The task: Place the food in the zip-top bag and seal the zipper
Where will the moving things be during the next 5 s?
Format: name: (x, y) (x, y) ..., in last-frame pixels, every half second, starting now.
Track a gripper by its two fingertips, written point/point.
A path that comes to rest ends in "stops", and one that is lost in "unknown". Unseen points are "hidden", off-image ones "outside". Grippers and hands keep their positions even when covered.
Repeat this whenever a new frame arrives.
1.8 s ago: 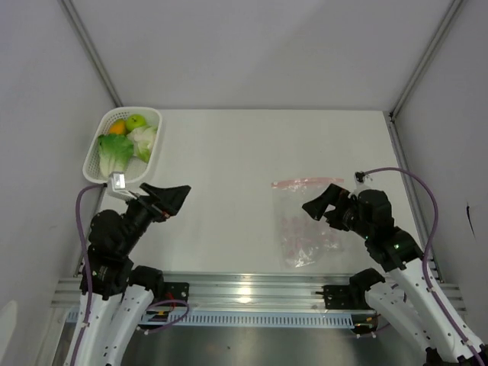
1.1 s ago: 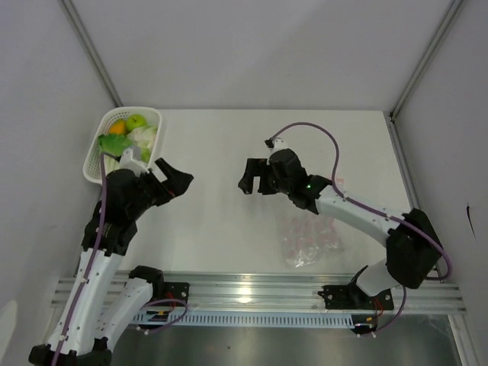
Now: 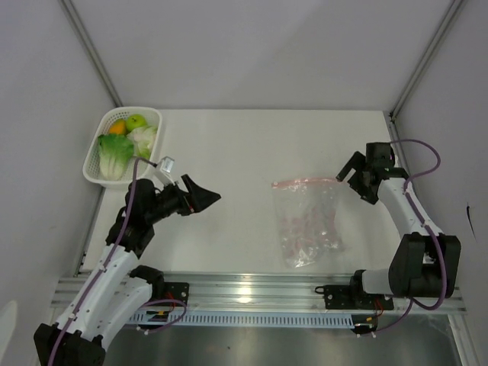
clear zip-top bag with pink zipper: (308, 220) (308, 220) (307, 215) (288, 202) (269, 194) (259, 195) (251, 199) (231, 206) (226, 210) (228, 215) (227, 221)
robot's left gripper: (205, 198)/(219, 195) (210, 202)/(221, 203) (212, 207)/(223, 208) (221, 216)/(229, 216) (218, 211)/(227, 212) (218, 208)/(225, 208) (221, 205)/(221, 205) (204, 187)/(204, 187) (207, 188)/(207, 188) (212, 191)/(212, 191) (214, 192)/(214, 192)
robot's right gripper: (339, 180)/(360, 196) (328, 193)/(343, 205) (324, 193)/(324, 193) (292, 165)/(292, 165) (275, 166)/(275, 166) (265, 169)/(265, 169) (258, 170)/(263, 172) (261, 165)/(282, 174) (256, 164)/(272, 176) (249, 157)/(264, 172) (241, 182)/(258, 194)

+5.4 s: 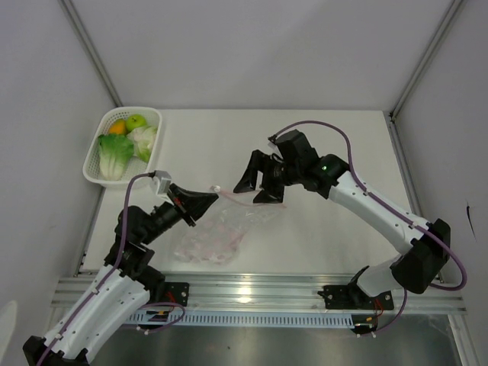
clear zip-top bag with pink zipper: (227, 225) (223, 232) (246, 206) (275, 179) (258, 193) (250, 191) (247, 190) (246, 188) (246, 188) (246, 188) (251, 188)
robot's left gripper: (217, 194)/(217, 194) (218, 197)/(218, 198) (204, 191)/(215, 202) (223, 213)/(226, 214) (243, 226)/(246, 227) (226, 203)/(232, 208) (233, 203)/(247, 213) (224, 191)/(241, 199) (228, 190)/(246, 198) (237, 194)/(238, 194) (239, 193)/(239, 193)
robot's right gripper: (235, 191)/(253, 200) (242, 196)/(242, 196) (271, 165)/(271, 165) (278, 167)/(278, 167) (264, 187)/(264, 187) (253, 190)/(253, 190) (246, 186)/(246, 186) (243, 184)/(243, 184) (243, 184)/(243, 184) (242, 184)/(242, 184) (245, 182)/(271, 188)

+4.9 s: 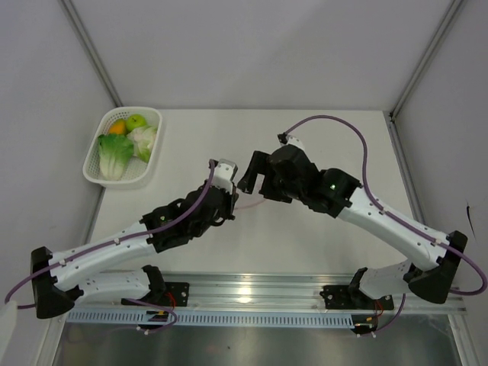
clear zip-top bag with pink zipper: (249, 189) (260, 183) (264, 180) (264, 176) (272, 181) (273, 189) (268, 191) (273, 177) (282, 158) (280, 156) (271, 158)
robot's left gripper: (237, 194)/(237, 194) (241, 191)/(241, 191) (245, 188)/(245, 188) (241, 190)/(241, 190) (238, 193)/(252, 195) (247, 188)/(259, 191) (246, 190)/(246, 190) (228, 178)/(228, 178) (244, 167)/(244, 167) (217, 165)/(241, 163) (161, 166)/(182, 157)
robot's right gripper: (239, 184)/(265, 191) (284, 178)/(288, 182) (263, 190)/(273, 196) (271, 181)/(271, 181) (275, 179)/(275, 179) (270, 197)/(270, 197) (284, 192)/(284, 192) (272, 175)/(272, 175) (265, 160)/(265, 160) (271, 165)/(271, 165) (260, 156)/(260, 156)

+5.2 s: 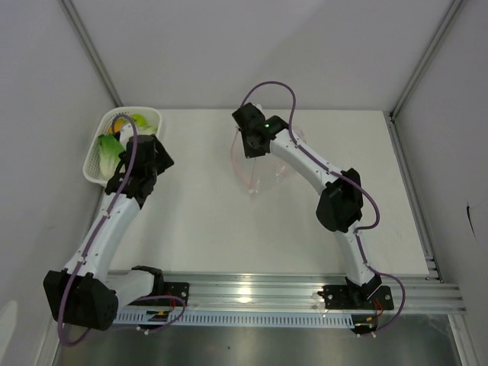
robot's left gripper: (147, 166)/(165, 156) (112, 184)/(129, 163) (101, 179)/(120, 160) (100, 169)/(116, 159) (101, 169)/(116, 161) (102, 167)/(120, 158) (116, 147)/(129, 132) (138, 155)/(149, 135) (139, 156)/(149, 136) (139, 147)/(150, 127) (143, 142)/(146, 135)
robot's right gripper: (254, 155)/(254, 155) (251, 160)/(251, 160) (250, 161)/(250, 161) stops

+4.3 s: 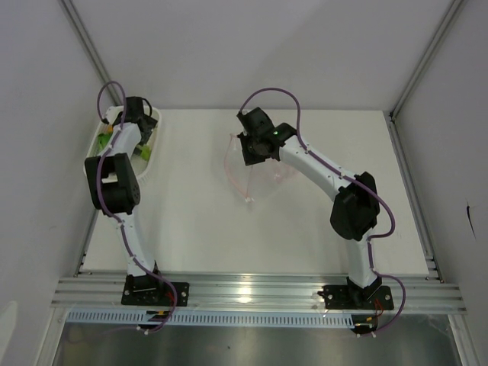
clear zip-top bag with pink zipper: (261, 165) (261, 166) (261, 166) (259, 167) (257, 168) (257, 170) (255, 172) stops
white plastic basket: (124, 145) (124, 143) (125, 142) (125, 142) (124, 142) (130, 154) (134, 161) (135, 163) (135, 159) (133, 154) (133, 155)
green romaine lettuce: (115, 154) (116, 153) (116, 151) (116, 151) (116, 152) (120, 162) (124, 170) (128, 173) (130, 170) (130, 165) (130, 165)
pale green-white cabbage: (143, 142) (143, 140) (143, 139) (143, 138) (143, 138) (150, 150) (153, 156) (154, 158) (155, 156) (153, 150) (153, 151)
green apple: hidden hidden (139, 119) (138, 119) (138, 118) (142, 129) (145, 136) (147, 137) (147, 135) (143, 130) (143, 130)
orange fruit: (116, 130) (116, 128) (115, 127) (116, 126) (117, 125) (123, 134) (127, 140) (129, 143) hidden hidden hidden
robot's left gripper: (139, 150)/(149, 130) (140, 145)/(148, 130) (146, 136)/(146, 136) (143, 145)/(143, 145) (138, 157)/(138, 157) (145, 179)/(145, 179) (141, 196)/(146, 185) (145, 179)/(153, 156) (151, 168)/(158, 146) (150, 163)/(156, 146) (155, 152)/(155, 152)

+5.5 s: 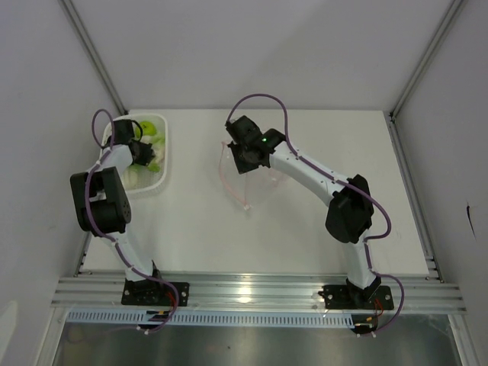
robot's left gripper: (153, 157)/(153, 157) (141, 163)/(149, 144) (138, 141)/(152, 122) (138, 144)/(157, 131) (136, 137)/(156, 127) (141, 143)/(161, 133) (144, 141)/(158, 135) (152, 140)/(152, 140) (143, 138)/(143, 138) (139, 133)/(139, 133) (140, 156)/(156, 141)

